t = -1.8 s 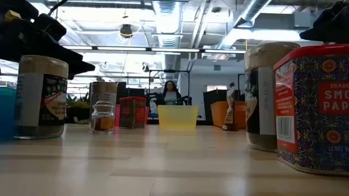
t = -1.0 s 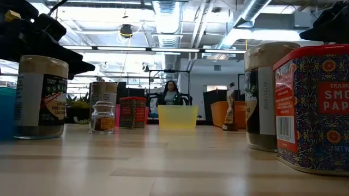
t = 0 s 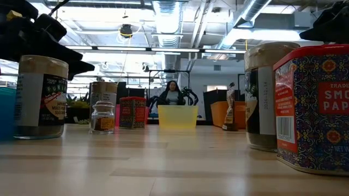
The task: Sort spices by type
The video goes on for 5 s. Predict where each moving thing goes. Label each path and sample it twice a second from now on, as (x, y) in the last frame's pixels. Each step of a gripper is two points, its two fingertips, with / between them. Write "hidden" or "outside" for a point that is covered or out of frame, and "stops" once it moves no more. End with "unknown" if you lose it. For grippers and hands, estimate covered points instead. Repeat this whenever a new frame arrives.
smoked paprika tin with red lid: hidden hidden hidden hidden hidden hidden hidden hidden hidden (223, 63) (215, 74)
robot's left gripper: (91, 73)/(80, 64) (94, 73)/(89, 59) (92, 81)/(91, 65) (81, 60)/(66, 39) (80, 16)/outside (100, 22)/(88, 5) (109, 14)/outside (111, 9)/outside (117, 38)/(115, 34) (120, 59)/(118, 59) (124, 54)/(127, 56)
robot's right gripper: (299, 38)/(283, 59) (299, 38)/(283, 59) (291, 24)/(277, 45) (289, 17)/(276, 43) (287, 6)/(271, 34) (268, 33)/(255, 43) (297, 78)/(269, 79) (317, 109)/(283, 102) (293, 107)/(274, 105) (224, 58)/(218, 58) (214, 72)/(212, 71)

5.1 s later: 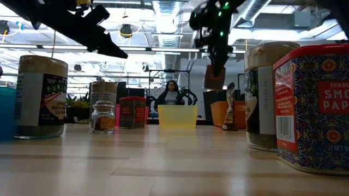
smoked paprika tin with red lid: (215, 78) (225, 90) (224, 99) hidden hidden hidden hidden hidden hidden hidden hidden
robot's left gripper: (125, 56)/(127, 57) (124, 58)/(127, 60) (124, 57)/(127, 60) (124, 59)/(126, 61) (123, 60)/(126, 61) (123, 61)/(126, 62) (125, 55)/(128, 55) (127, 55)/(129, 52) (124, 60)/(125, 56) (122, 63)/(123, 59) (122, 63)/(123, 59)
robot's right gripper: (216, 77)/(214, 76) (227, 90)/(224, 88) (227, 98)/(224, 97) (229, 107)/(227, 104) (226, 88)/(225, 86) (221, 60)/(217, 64) (250, 27)/(238, 44) (248, 2)/(230, 33) (284, 27)/(240, 52) (287, 53)/(245, 67) (278, 83)/(244, 86)

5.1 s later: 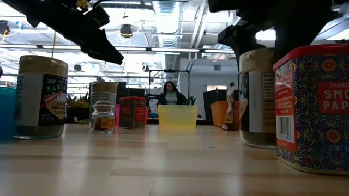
furikake jar with tan lid: (265, 99) (193, 72) (176, 76) (181, 102) (183, 109) stops
robot's left gripper: (122, 63)/(123, 59) (123, 61)/(124, 58) (124, 66)/(124, 60) (111, 65)/(112, 58) (108, 66)/(109, 60) (108, 67)/(108, 60) (107, 64)/(106, 54) (100, 67)/(97, 54) (97, 68)/(93, 56) (96, 69)/(93, 57) (98, 69)/(96, 59)
robot's right gripper: (273, 84)/(244, 87) (197, 65)/(188, 65) (174, 71)/(175, 70) (180, 99)/(181, 98) (182, 76)/(184, 75) (188, 32)/(186, 42) (210, 49)/(218, 51) (225, 73)/(233, 71) (233, 86)/(240, 83) (231, 86)/(237, 84) (226, 76)/(233, 74)

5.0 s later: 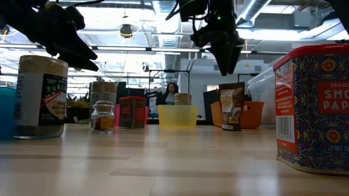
brown spice pouch: (232, 106) (232, 106) (213, 95) (192, 83) (166, 71) (165, 70) (164, 69) (168, 75) (118, 28) hidden hidden
robot's left gripper: (98, 69)/(96, 59) (98, 69)/(96, 59) (99, 67)/(97, 58) (124, 63)/(122, 54) (147, 60)/(146, 49) (164, 49)/(163, 41) (171, 51)/(171, 50) (169, 57)/(169, 57) (122, 15)/(122, 15) outside outside
robot's right gripper: (226, 76)/(233, 74) (234, 92)/(239, 88) (226, 93)/(226, 93) (195, 69)/(195, 69) (174, 57)/(175, 57) (171, 55)/(171, 55) (172, 52)/(172, 53) (175, 51)/(175, 55) (183, 31)/(181, 38) (182, 32)/(179, 40) (183, 34)/(181, 42)

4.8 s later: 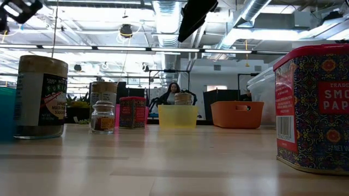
brown spice pouch: hidden (4, 61) (0, 98) (2, 98) (3, 96) (7, 90) (6, 89) (5, 91) (4, 94) stops
robot's left gripper: outside (1, 44)/(1, 44) outside outside (12, 74)/(12, 74) (5, 64)/(5, 64) (7, 67)/(7, 67) (9, 74)/(6, 73) (16, 66)/(3, 58) outside outside
robot's right gripper: (181, 33)/(180, 41) (189, 39)/(187, 46) (190, 42)/(189, 49) (188, 42)/(187, 48) (188, 41)/(187, 48) (189, 42)/(188, 48) (189, 41)/(187, 48) (189, 40)/(188, 47) (187, 40)/(186, 47) (186, 40)/(186, 47) (193, 56)/(195, 58)

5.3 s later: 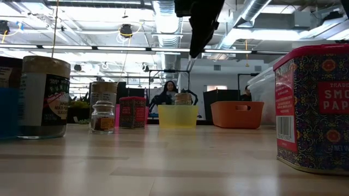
smoked paprika tin with red lid: hidden hidden hidden hidden hidden hidden (64, 108) (77, 108) (139, 112) (153, 112) (153, 112)
robot's left gripper: outside outside (31, 53)/outside (43, 30)/outside outside (20, 45)/outside (98, 39)/(78, 46) (61, 52)/(6, 50) (121, 76)/(102, 93) (106, 21)/(93, 19) (116, 33)/(112, 25)
robot's right gripper: (191, 56)/(193, 58) (192, 56)/(193, 59) (195, 57)/(196, 59) (199, 58)/(200, 60) (199, 58)/(200, 60) (198, 58)/(199, 60) (203, 59)/(203, 61) (202, 58)/(202, 60) (204, 58)/(204, 60) (189, 46)/(184, 52) (194, 63)/(187, 67)

